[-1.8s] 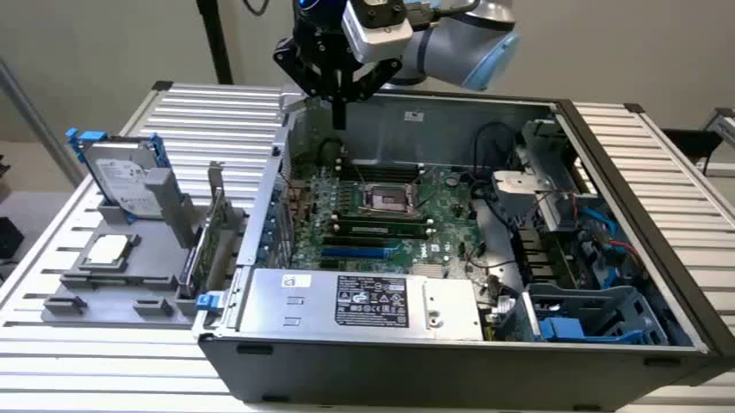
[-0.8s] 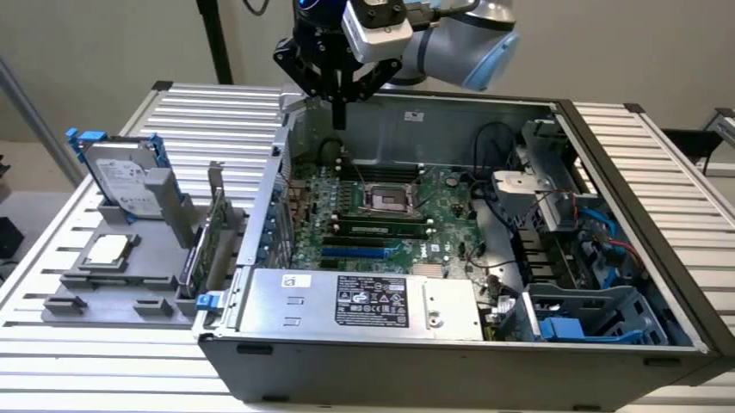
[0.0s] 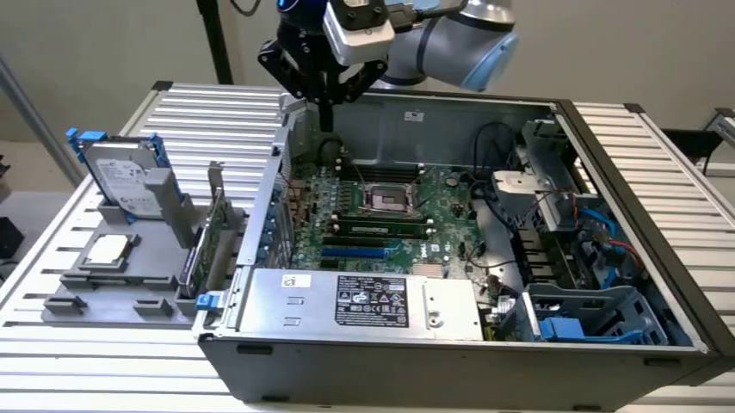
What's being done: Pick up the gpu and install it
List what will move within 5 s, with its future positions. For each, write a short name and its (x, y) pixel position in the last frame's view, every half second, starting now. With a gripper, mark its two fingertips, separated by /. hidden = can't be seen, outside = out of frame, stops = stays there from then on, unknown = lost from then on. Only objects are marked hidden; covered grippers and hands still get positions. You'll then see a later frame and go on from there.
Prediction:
gripper: (330, 128)/(329, 128) (310, 132)/(309, 132) (289, 136)/(289, 136) (268, 139)/(268, 139) (247, 141)/(246, 141) (226, 143)/(225, 143) (204, 146)/(204, 146) (184, 149)/(184, 149) stops

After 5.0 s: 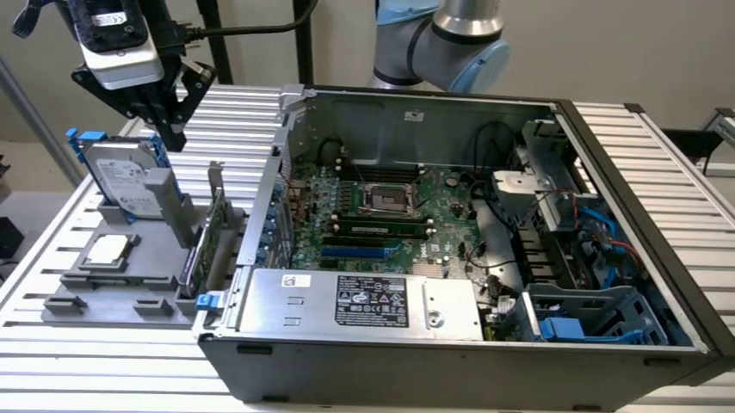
gripper: (179, 150)/(178, 150) (183, 150)/(174, 150) (192, 150)/(166, 149) (193, 150)/(163, 149) (193, 151)/(161, 149) (196, 158)/(160, 156) (197, 169)/(160, 167) (198, 178)/(161, 176) (200, 185)/(163, 183) (201, 192)/(166, 190) (203, 198)/(168, 196)

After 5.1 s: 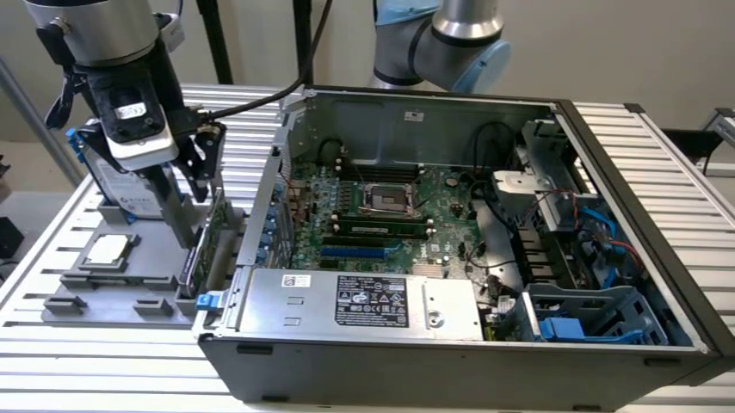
gripper: (203, 199)/(168, 198) (205, 206)/(170, 204) (207, 212)/(173, 210) (209, 217)/(175, 215) (211, 222)/(177, 221) (212, 227)/(179, 226) (214, 232)/(181, 231) (216, 237)/(184, 235) (217, 241)/(186, 239) stops

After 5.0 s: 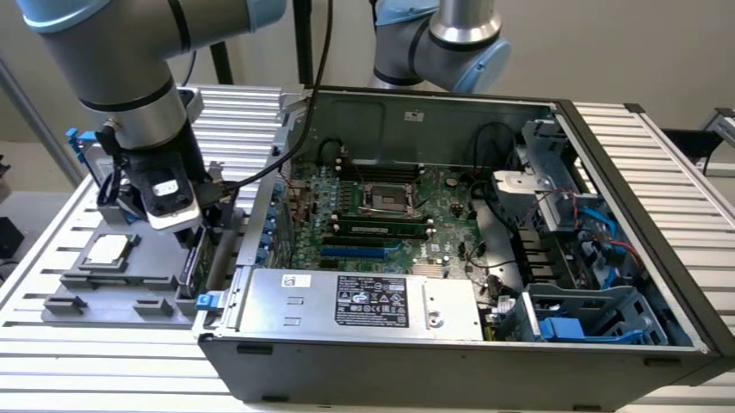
green graphics card: (204, 243) (204, 243) (204, 243) (204, 243) (204, 244) (203, 245) (203, 245) (203, 245) (201, 243) (200, 241) (196, 231)
gripper: (219, 242)/(187, 241) (218, 242)/(189, 241) (216, 244)/(193, 242) (217, 243)/(194, 242) (214, 242)/(198, 241) (213, 241)/(199, 241) (212, 241)/(200, 241) (212, 241)/(200, 241) (211, 240)/(199, 239) (209, 234)/(196, 234) (205, 225)/(192, 225)

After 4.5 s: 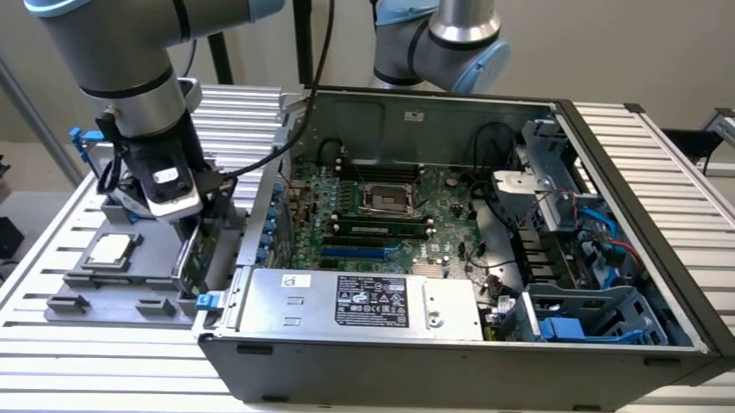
green graphics card: (200, 241) (196, 231) (191, 220) (187, 210) (183, 200) (187, 185) (191, 170) (196, 155) (207, 140) (225, 134) (246, 134)
gripper: (209, 234)/(196, 234) (205, 225)/(192, 225) (200, 214)/(186, 213) (195, 201)/(181, 200) (192, 187)/(177, 187) (191, 173)/(176, 172) (193, 157)/(177, 156) (201, 140)/(184, 139) (217, 122)/(199, 121) (236, 113)/(218, 112) (259, 113)/(241, 112)

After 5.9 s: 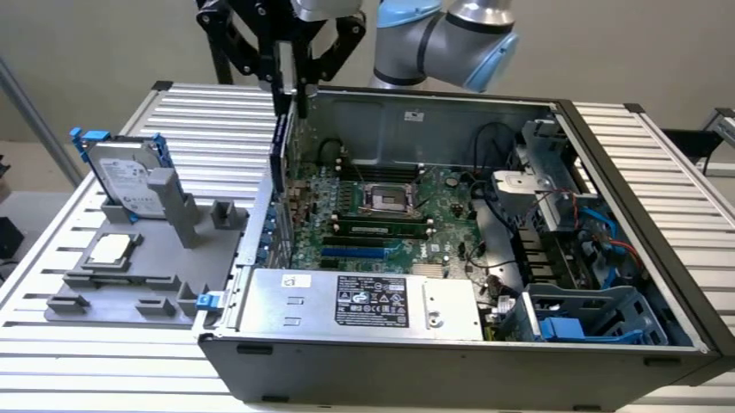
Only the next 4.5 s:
green graphics card: (286, 139) (310, 142) (331, 146) (351, 149) (366, 153) (379, 156) (391, 159) (405, 163) (412, 167) (415, 169)
gripper: (301, 114)/(284, 113) (324, 119)/(307, 118) (345, 125)/(328, 124) (360, 130)/(343, 129) (373, 134)/(357, 133) (385, 137)/(369, 137) (396, 141)/(380, 140) (410, 147)/(395, 146) (419, 152)/(404, 152) (420, 153)/(405, 152)

